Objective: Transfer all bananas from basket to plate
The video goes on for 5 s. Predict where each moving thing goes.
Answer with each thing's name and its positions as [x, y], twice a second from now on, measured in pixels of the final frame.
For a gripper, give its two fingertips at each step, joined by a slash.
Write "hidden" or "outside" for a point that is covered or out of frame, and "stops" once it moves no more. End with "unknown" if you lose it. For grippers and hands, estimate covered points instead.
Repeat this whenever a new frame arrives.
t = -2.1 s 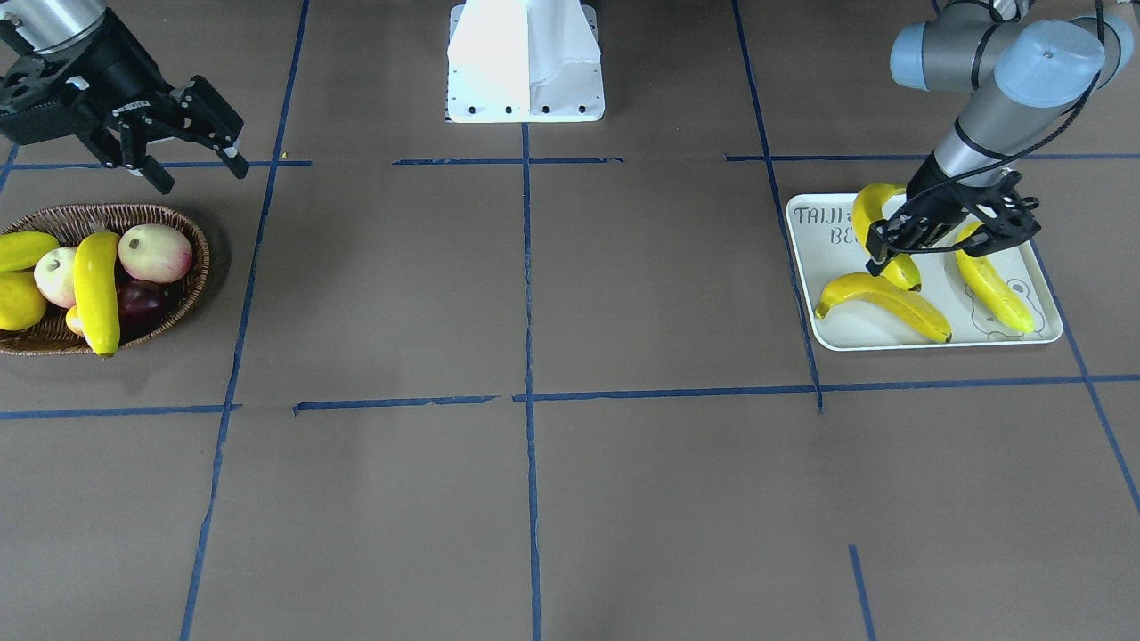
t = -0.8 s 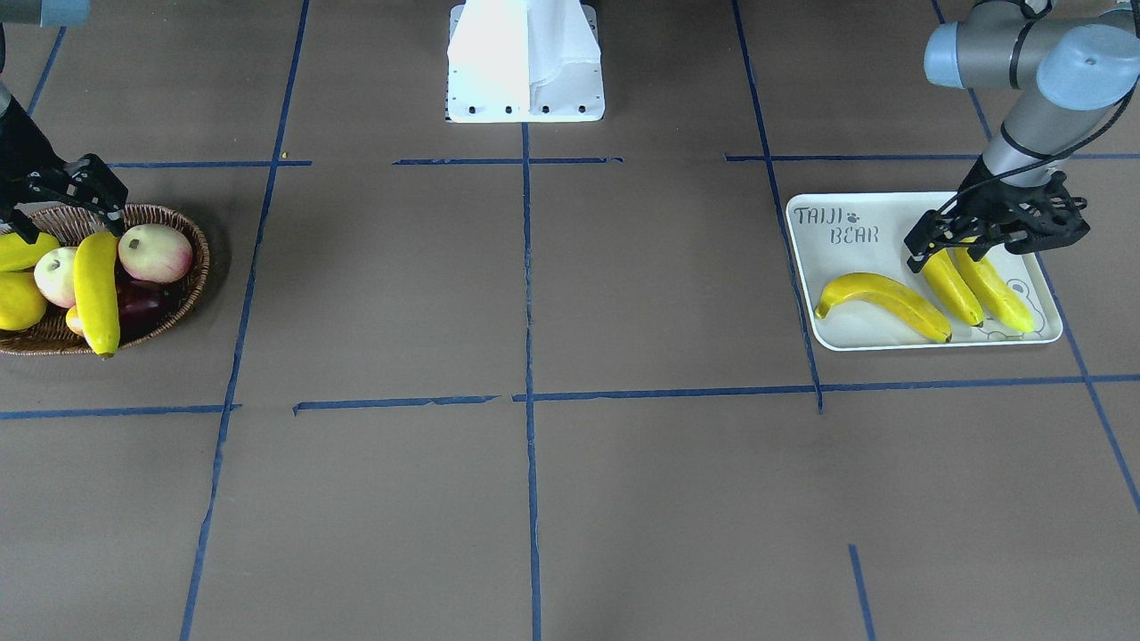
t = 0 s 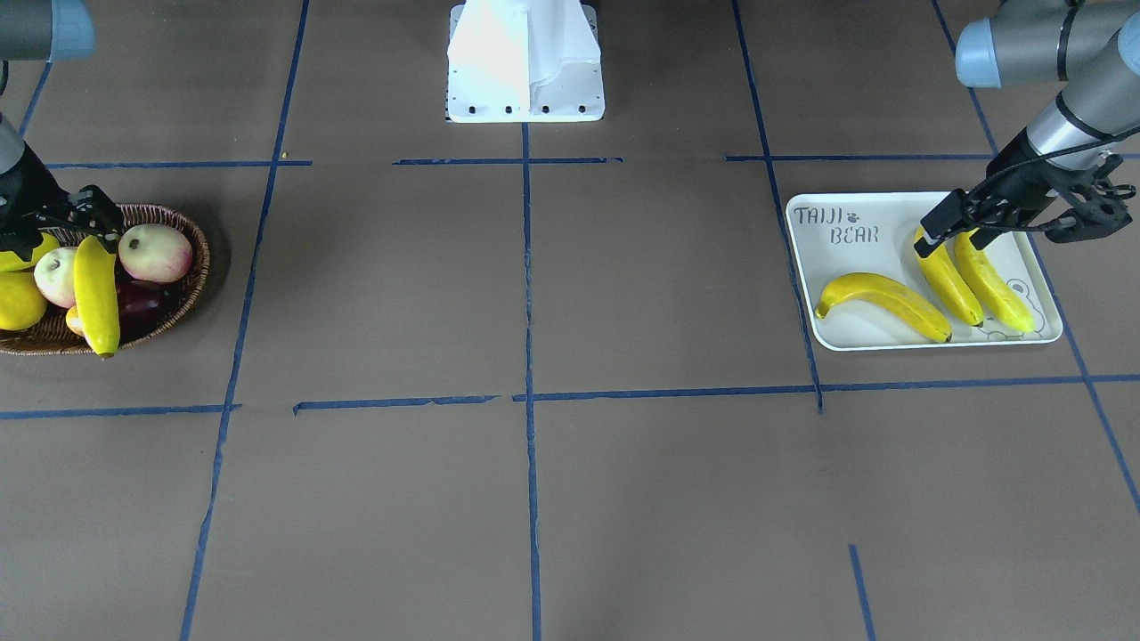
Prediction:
yellow banana: [96, 290] [86, 286] [75, 282] [100, 268] [163, 243] [292, 208] [480, 165] [510, 156] [513, 152] [516, 149] [603, 170]
robot's left gripper: [968, 249]/[917, 255] [967, 249]/[916, 255] [967, 249]/[916, 255] [964, 251]/[913, 256] [926, 262]/[877, 268] [810, 258]/[767, 258] [709, 251]/[666, 250] [588, 210]/[539, 203] [528, 175]/[478, 163] [513, 179]/[488, 173] [527, 196]/[506, 192]
robot's right gripper: [121, 249]/[45, 257] [113, 252]/[71, 258] [103, 254]/[73, 258] [72, 216]/[41, 221] [115, 186]/[88, 193] [347, 171]/[322, 179] [514, 122]/[490, 134] [549, 109]/[526, 122] [550, 107]/[527, 120] [546, 102]/[523, 116] [542, 62]/[487, 100]

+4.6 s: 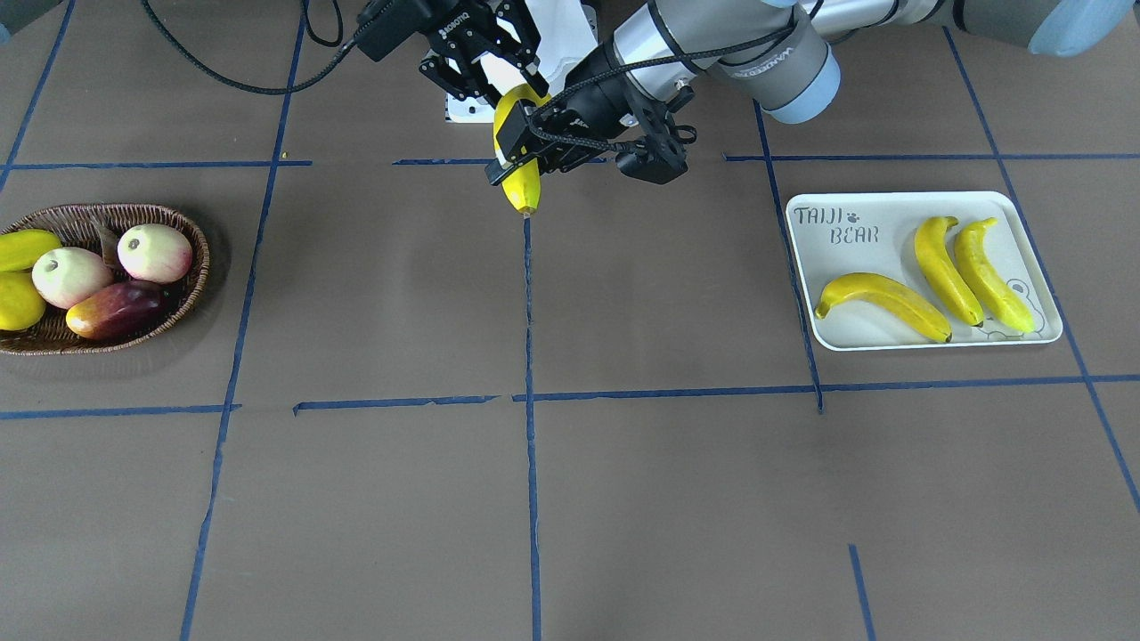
yellow banana: [517, 148] [627, 176] [738, 204] [836, 228] [883, 238] [904, 243] stops
robot's left gripper: [515, 181]/[489, 175] [537, 206]/[517, 204] [672, 265]/[653, 267] [855, 265]/[835, 270] [914, 276]/[894, 282] [930, 273]/[884, 289] [944, 271]/[890, 286] [1075, 273]/[1008, 281] outside/[1124, 241] outside outside
robot's right gripper: [546, 97]/[520, 113] [534, 58]/[479, 96] [438, 73]/[382, 107] [293, 149]/[223, 169] [174, 199]/[87, 215] [114, 210]/[20, 223] outside outside outside outside outside

